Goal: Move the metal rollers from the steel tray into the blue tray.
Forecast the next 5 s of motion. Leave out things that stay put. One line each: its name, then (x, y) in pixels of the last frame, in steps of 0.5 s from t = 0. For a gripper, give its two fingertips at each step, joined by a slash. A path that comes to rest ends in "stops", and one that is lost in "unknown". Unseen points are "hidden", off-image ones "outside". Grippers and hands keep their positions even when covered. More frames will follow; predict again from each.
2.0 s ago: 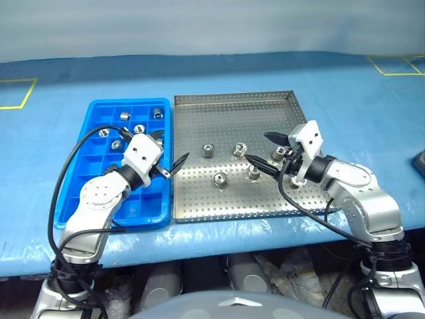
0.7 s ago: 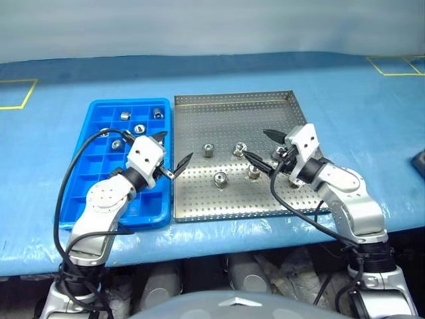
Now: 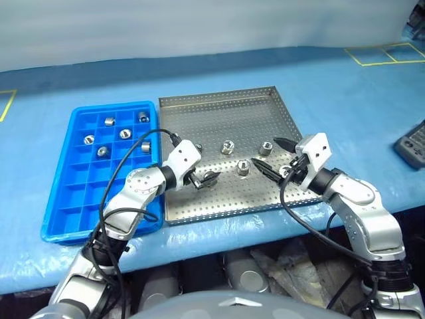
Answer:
metal roller: (210, 178) (205, 177) (202, 177) (199, 176) hidden hidden hidden hidden hidden hidden (83, 175)
metal roller: (197, 150) (193, 150) (191, 150) (192, 150) (207, 150) (222, 151) (221, 151) (224, 151) (215, 150) (205, 150) (199, 148)
metal roller: (228, 148) (223, 147) (221, 146) (223, 147) (238, 150) (253, 154) (252, 154) (255, 154) (245, 151) (235, 149) (229, 147)
metal roller: (286, 173) (282, 170) (280, 169) (278, 168) hidden hidden hidden hidden hidden hidden hidden
metal roller: (266, 148) (261, 147) (259, 146) (261, 147) (278, 153) (295, 159) (294, 159) (297, 160) (285, 156) (273, 151) (266, 149)
left gripper: (201, 150)/(221, 172) (203, 157)/(218, 176) (201, 164)/(213, 177) (187, 166)/(198, 175) (128, 159)/(138, 163) (86, 152)/(96, 152) (101, 152)/(112, 153) (118, 132)/(143, 133) (148, 137)/(167, 141) (177, 143)/(192, 150) (194, 145)/(205, 154)
right gripper: (273, 139)/(251, 158) (272, 139)/(250, 158) (270, 137)/(248, 156) (263, 137)/(242, 157) (241, 141)/(225, 163) (227, 143)/(214, 166) (229, 144)/(215, 167) (231, 142)/(216, 165) (239, 141)/(223, 164) (247, 139)/(229, 162) (249, 140)/(231, 163)

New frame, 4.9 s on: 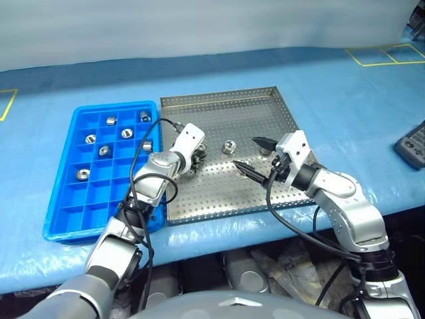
metal roller: (83, 175) (83, 175) hidden (114, 156) (113, 156) (113, 156) (111, 157) (99, 164) (76, 181) (56, 196) (56, 196)
metal roller: (201, 150) (191, 143) (132, 149) (105, 177) (97, 190) (92, 193) (95, 198) (84, 206) (66, 227) (51, 246) (51, 246)
metal roller: (244, 167) (244, 167) hidden hidden hidden hidden hidden (256, 172) (239, 168) (224, 162) (226, 162)
metal roller: (229, 147) (229, 147) (240, 149) (254, 152) (255, 153) (255, 154) (254, 154) (243, 151) hidden hidden hidden
metal roller: hidden hidden hidden hidden (313, 189) (314, 190) (315, 191) hidden hidden (265, 163) (265, 163)
metal roller: (266, 149) (267, 148) (279, 153) (293, 160) (295, 161) (295, 161) (296, 162) hidden hidden (244, 142) (244, 142)
left gripper: (196, 146)/(207, 155) (187, 141)/(199, 148) (126, 148)/(143, 155) (98, 176)/(116, 181) (90, 188)/(108, 192) (83, 189)/(102, 192) (99, 171)/(124, 175) (188, 134)/(207, 148) (212, 142)/(230, 159) (219, 156)/(237, 174) (223, 156)/(235, 167)
right gripper: (252, 138)/(232, 161) (240, 146)/(224, 171) (215, 159)/(206, 187) (199, 160)/(192, 191) (180, 171)/(176, 207) (176, 173)/(172, 210) (186, 170)/(180, 204) (237, 153)/(223, 180) (259, 151)/(240, 174) (269, 151)/(249, 173) (265, 152)/(245, 175)

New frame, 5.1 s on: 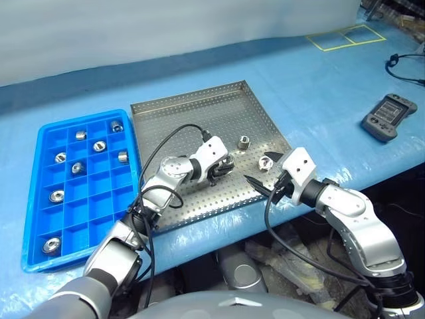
metal roller: (56, 196) (56, 196) (56, 196) hidden (112, 158) (113, 157) hidden (110, 158) (106, 160) (104, 161) (102, 162)
metal roller: (51, 246) (51, 246) (51, 246) hidden hidden hidden hidden (93, 198) (90, 201) (89, 202) hidden
metal roller: (226, 162) (226, 163) (208, 148) (132, 152) (111, 163) (120, 169) hidden hidden hidden (118, 179) (117, 179)
metal roller: hidden hidden (208, 145) (229, 148) (255, 154) (256, 154) (256, 154) (254, 153) (252, 153) (251, 152) (237, 142)
metal roller: (265, 163) (265, 163) (265, 163) hidden (315, 189) (316, 191) hidden hidden hidden hidden hidden
metal roller: (244, 142) (244, 142) (244, 142) (268, 149) (296, 161) (296, 162) (297, 163) hidden hidden (289, 158) hidden
left gripper: (224, 156)/(234, 165) (224, 156)/(234, 164) (207, 144)/(217, 154) (127, 148)/(140, 155) (105, 160)/(119, 165) (113, 165)/(128, 171) (123, 142)/(148, 150) (175, 136)/(197, 151) (195, 140)/(214, 160) (196, 147)/(213, 167) (180, 151)/(199, 170)
right gripper: (264, 153)/(244, 175) (262, 151)/(242, 174) (250, 154)/(234, 177) (209, 156)/(199, 184) (184, 169)/(181, 204) (181, 169)/(177, 204) (199, 145)/(189, 174) (241, 133)/(221, 149) (253, 137)/(234, 149) (253, 143)/(240, 154) (242, 136)/(227, 146)

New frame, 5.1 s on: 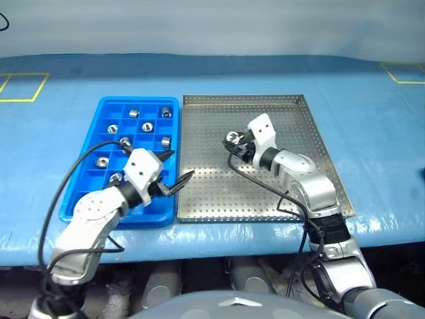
metal roller: (102, 162) (116, 155) (117, 154) (118, 153) (117, 154) (102, 163) (84, 174) (78, 178) (78, 179) (78, 179) (86, 173)
metal roller: hidden hidden hidden hidden hidden (87, 204) (73, 219) (68, 224) stops
metal roller: (116, 179) (129, 173) (129, 172) (130, 172) (130, 174) (118, 182) (103, 192) (98, 196) (98, 196) (98, 196) hidden
metal roller: (232, 139) (181, 146) (161, 149) (158, 154) (155, 156) hidden (127, 168) (121, 171) (121, 171) (121, 171) (129, 167)
metal roller: hidden (317, 195) (318, 196) (320, 197) (321, 197) hidden (290, 175) (283, 172) (282, 170) (281, 167) (243, 157)
metal roller: hidden (299, 165) (300, 165) (302, 166) (303, 167) hidden (268, 151) (263, 148) (262, 148) (262, 148) (271, 151)
left gripper: (175, 151)/(195, 170) (124, 150)/(152, 165) (109, 153)/(139, 165) (106, 153)/(137, 165) (127, 145)/(157, 158) (181, 135)/(203, 151) (195, 137)/(214, 155) (194, 139)/(214, 157) (190, 141)/(211, 158) (187, 142)/(207, 159) (148, 151)/(171, 167)
right gripper: (238, 133)/(222, 142) (183, 138)/(171, 152) (163, 138)/(152, 154) (158, 138)/(146, 156) (184, 123)/(169, 141) (273, 136)/(254, 146) (297, 163)/(281, 173) (293, 166)/(278, 177) (288, 164)/(274, 173) (285, 161)/(272, 170) (247, 151)/(235, 162)

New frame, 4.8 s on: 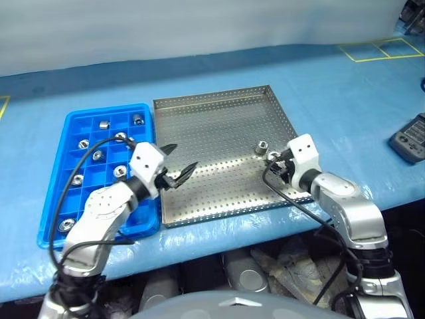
metal roller: (76, 180) (101, 163) (116, 155) (115, 155) (114, 155) (117, 154) (99, 163) (92, 168) (94, 167) (94, 167) (98, 165)
metal roller: (66, 226) hidden (99, 195) (99, 195) (98, 195) hidden (84, 206) (79, 211) (81, 210) (80, 211) hidden
metal roller: hidden (118, 183) (130, 175) (129, 175) (129, 175) (129, 173) (114, 181) (109, 186) (110, 185) (110, 185) (113, 183)
metal roller: (120, 171) (142, 161) (155, 156) (154, 156) (154, 156) (156, 156) (140, 161) (134, 164) (135, 163) (135, 163) hidden
metal roller: (274, 159) (197, 155) (156, 183) (144, 186) (140, 197) (145, 201) hidden hidden hidden hidden (133, 209)
metal roller: (261, 148) (286, 156) (299, 165) (299, 165) (298, 165) (300, 165) hidden (280, 153) (279, 154) (264, 149) (212, 141)
left gripper: (177, 145)/(198, 161) (104, 159)/(129, 175) (70, 178)/(103, 189) (81, 176)/(113, 188) (88, 175)/(120, 187) (127, 153)/(151, 169) (191, 144)/(212, 161) (198, 151)/(217, 170) (193, 153)/(213, 171) (185, 152)/(205, 170) (156, 154)/(179, 170)
right gripper: (279, 154)/(266, 163) (199, 147)/(188, 160) (158, 173)/(149, 193) (146, 176)/(137, 195) (134, 178)/(127, 201) (178, 128)/(167, 150) (271, 138)/(253, 144) (280, 139)/(265, 148) (280, 143)/(267, 153) (265, 140)/(253, 151) (213, 131)/(200, 143)

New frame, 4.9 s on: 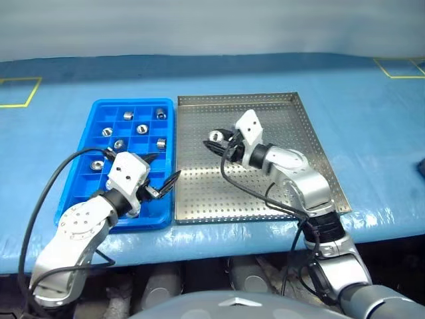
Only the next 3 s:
metal roller: (97, 165) (104, 161) (111, 157) (111, 157) (102, 162) (96, 165) (98, 164)
metal roller: (112, 183) (118, 180) (124, 176) (127, 174) hidden hidden hidden
metal roller: (132, 210) (137, 207) (141, 203) (142, 203) (135, 207) (131, 209) (132, 209)
metal roller: (216, 138) (197, 154) (179, 170) (165, 181) (158, 184) (154, 186) (155, 185)
left gripper: (159, 154)/(181, 170) (145, 156)/(169, 171) (131, 158)/(157, 172) (131, 152)/(157, 165) (147, 139)/(170, 151) (151, 134)/(175, 146) (153, 136)/(177, 148)
right gripper: (216, 130)/(203, 142) (199, 136)/(188, 149) (182, 142)/(172, 157) (205, 137)/(191, 153) (258, 124)/(235, 139) stops

